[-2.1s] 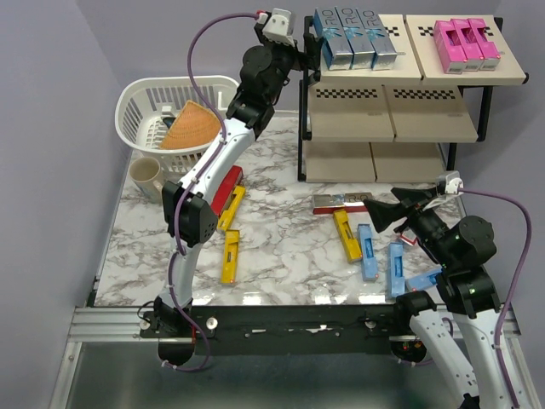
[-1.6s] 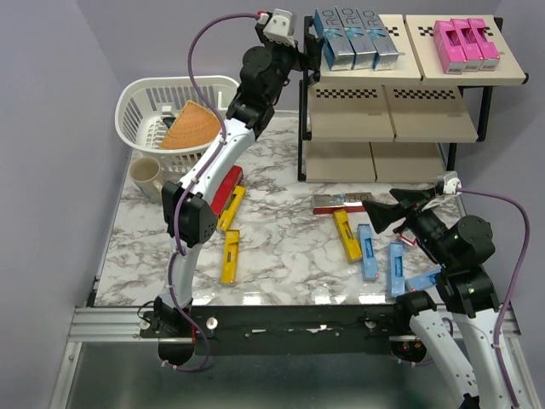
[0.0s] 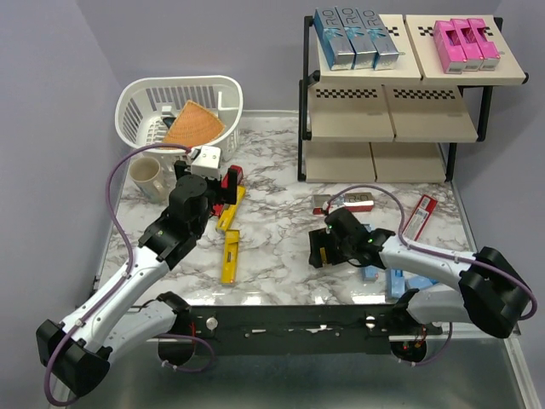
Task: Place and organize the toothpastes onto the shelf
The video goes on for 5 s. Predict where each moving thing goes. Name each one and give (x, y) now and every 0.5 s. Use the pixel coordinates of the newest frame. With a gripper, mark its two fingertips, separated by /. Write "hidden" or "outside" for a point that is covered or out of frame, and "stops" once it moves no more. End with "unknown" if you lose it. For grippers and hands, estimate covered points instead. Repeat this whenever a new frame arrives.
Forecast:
yellow toothpaste box: (330, 239) (330, 238) (336, 236) (337, 236) (330, 219) (331, 146) (326, 109) stops
robot's right gripper: (311, 260)/(333, 254) (314, 258)/(335, 258) (327, 256)/(348, 258) (328, 255)/(341, 256) (327, 244)/(339, 243) (329, 178)/(341, 176) (324, 134)/(336, 132) (318, 127)/(334, 125) (319, 119)/(330, 119) (317, 114)/(332, 115) (313, 135)/(341, 134)

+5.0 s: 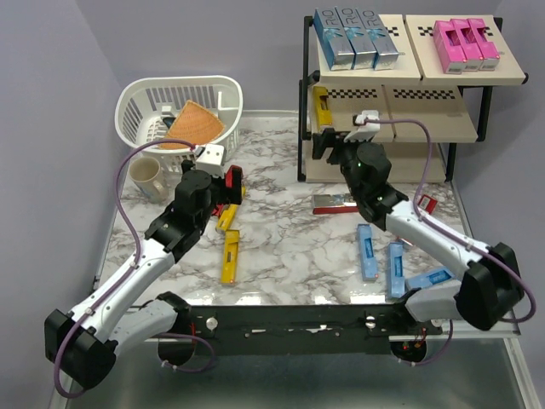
yellow toothpaste box: (230, 256) (230, 256) (231, 256) (238, 253) (245, 248) (246, 247) (251, 246) (267, 235) (318, 190) (364, 146) (351, 107)
robot's left gripper: (209, 174)/(240, 179) (196, 174)/(228, 175) (173, 169)/(207, 165) (174, 169)/(207, 165) (176, 169)/(209, 165) (177, 169)/(210, 166) (179, 169)/(212, 166) (181, 169)/(214, 167) (183, 169)/(216, 167) stops
robot's right gripper: (313, 135)/(341, 134) (258, 246)/(280, 230) (210, 273)/(232, 252) (232, 275)/(253, 255) (263, 264)/(282, 250) (260, 264)/(275, 249) (261, 262)/(267, 254) (277, 255)/(286, 248) (327, 209)/(338, 207) (362, 169)/(375, 169) (349, 131)/(360, 131)

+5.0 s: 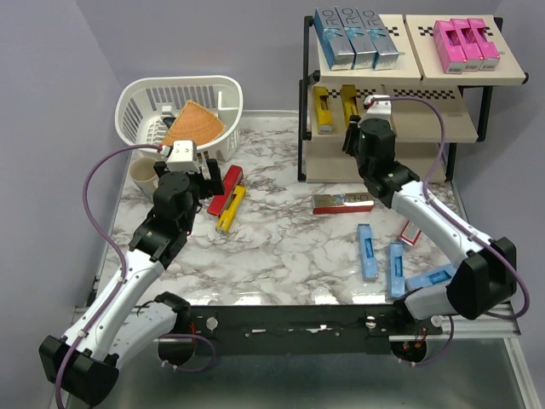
yellow toothpaste box: (351, 107) (345, 111) (344, 110) (341, 109) (336, 108) stops
yellow toothpaste box: (231, 209) (231, 209) (231, 209) (231, 209) (231, 209) (231, 209) (231, 209) (231, 209) (237, 208) (253, 205) (255, 209)
robot's left gripper: (185, 169)/(218, 168) (187, 169)/(219, 168) (188, 169)/(220, 168) (188, 169)/(220, 168) (189, 169)/(221, 169) (189, 169)/(221, 169) (205, 177)/(235, 179) (213, 205)/(240, 205) (219, 226)/(246, 225) (263, 222)/(289, 220) (228, 179)/(255, 174)
robot's right gripper: (349, 131)/(360, 131) (341, 123)/(356, 124) (344, 123)/(357, 124) (340, 120)/(350, 121) (333, 120)/(348, 121) (336, 121)/(346, 122) (343, 140)/(366, 141) (337, 191)/(360, 187) (333, 201)/(354, 196) (329, 202)/(349, 196) (291, 231)/(307, 216)

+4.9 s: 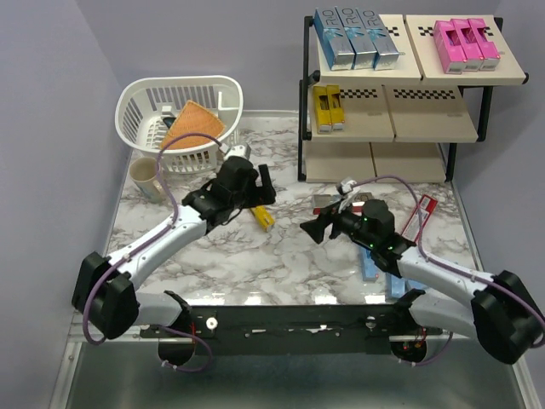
robot's left gripper: (246, 195)/(273, 191) (199, 174)/(228, 170) (188, 175)/(219, 171) (191, 173)/(221, 169) (202, 178)/(230, 175) (228, 195)/(243, 196) (243, 188)/(250, 191) (253, 189)/(256, 191) (253, 189)/(255, 189) stops
robot's right gripper: (301, 223)/(319, 210) (268, 232)/(284, 214) (257, 230)/(272, 215) (265, 229)/(272, 223) (262, 232)/(269, 228) (275, 230)/(278, 227) (275, 234)/(277, 230) (275, 233)/(276, 230) (274, 234)/(277, 230) (281, 228)/(293, 212) (277, 234)/(292, 212)

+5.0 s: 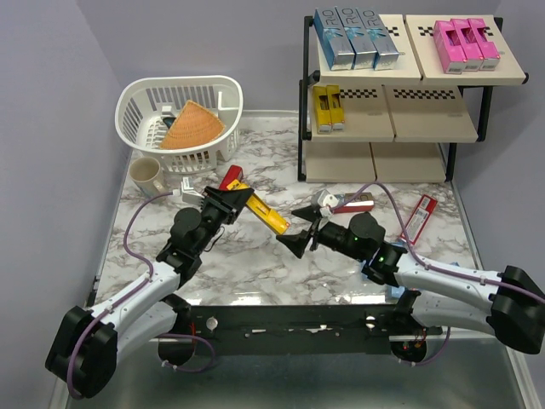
yellow toothpaste box: (259, 207) (259, 207) (261, 206) (281, 198) (331, 177) (371, 153) (372, 117) (358, 108) (352, 111) stops
robot's left gripper: (250, 192)/(252, 188) (250, 193)/(251, 188) (247, 194)/(251, 184) (213, 184)/(229, 172) (176, 165)/(209, 161) (181, 173)/(214, 173) stops
robot's right gripper: (277, 235)/(291, 212) (272, 233)/(285, 214) (275, 227)/(283, 217) (292, 219)/(301, 211) (335, 198)/(347, 195) (371, 173)/(384, 172) (366, 137)/(378, 136) (354, 124)/(365, 123) (350, 121)/(366, 120) (357, 118)/(367, 117) (354, 117)/(361, 117)

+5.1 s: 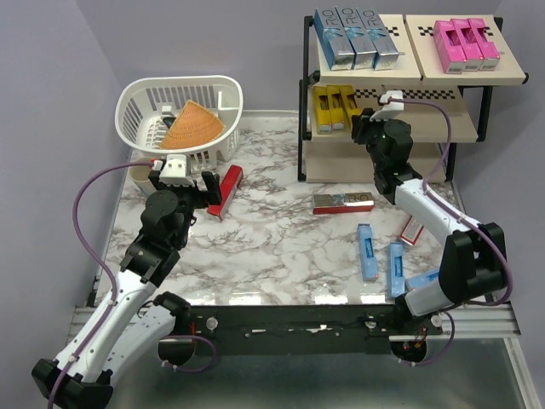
light blue toothpaste box: (367, 252) (367, 252) (367, 252) (367, 252) (367, 252) (364, 251) (345, 250) (300, 255) (300, 257) (303, 258) (305, 258)
robot's left gripper: (184, 173)/(217, 174) (185, 174)/(217, 175) (185, 174)/(218, 175) (190, 174)/(221, 176) (192, 174)/(223, 177) (192, 174)/(224, 177) stops
robot's right gripper: (353, 116)/(359, 116) (346, 116)/(352, 115) (352, 117)/(366, 116) (358, 185)/(384, 188) (354, 241)/(379, 250) (348, 256)/(369, 265) (334, 267)/(350, 268) (298, 270)/(312, 262) (294, 280)/(310, 270) (301, 284)/(316, 278) (311, 283)/(322, 279)

